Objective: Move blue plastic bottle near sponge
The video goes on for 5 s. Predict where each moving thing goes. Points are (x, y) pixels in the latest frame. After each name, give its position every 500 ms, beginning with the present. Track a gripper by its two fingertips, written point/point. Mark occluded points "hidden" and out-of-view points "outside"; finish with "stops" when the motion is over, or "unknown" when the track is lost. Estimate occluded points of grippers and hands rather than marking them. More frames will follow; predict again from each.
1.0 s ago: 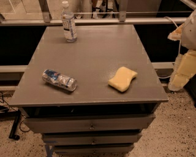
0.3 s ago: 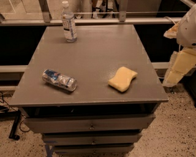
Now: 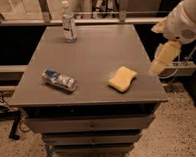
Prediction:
robot gripper: (152, 73)/(152, 29) (130, 61)/(133, 24) (108, 53)/(115, 22) (107, 53)/(114, 21) (99, 50)/(107, 19) (86, 43)/(94, 11) (76, 38)/(86, 7) (68, 35)/(80, 7) (61, 34)/(74, 8) (59, 29)/(68, 13) (60, 26)/(67, 14)

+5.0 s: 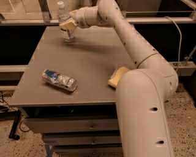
clear plastic bottle with blue label: (66, 23) (71, 22) (81, 19) (95, 24) (111, 30) (125, 33) (131, 39) (131, 44) (129, 47) stops
robot gripper: (60, 26)/(67, 14) (66, 25)/(73, 12) (76, 23)/(83, 8) (91, 28)/(98, 14) (108, 34)/(115, 20) (121, 37)/(129, 23) (126, 42)/(134, 29) (126, 48)/(135, 34) (126, 52)/(134, 37) (124, 53)/(134, 38) (123, 53)/(134, 38)

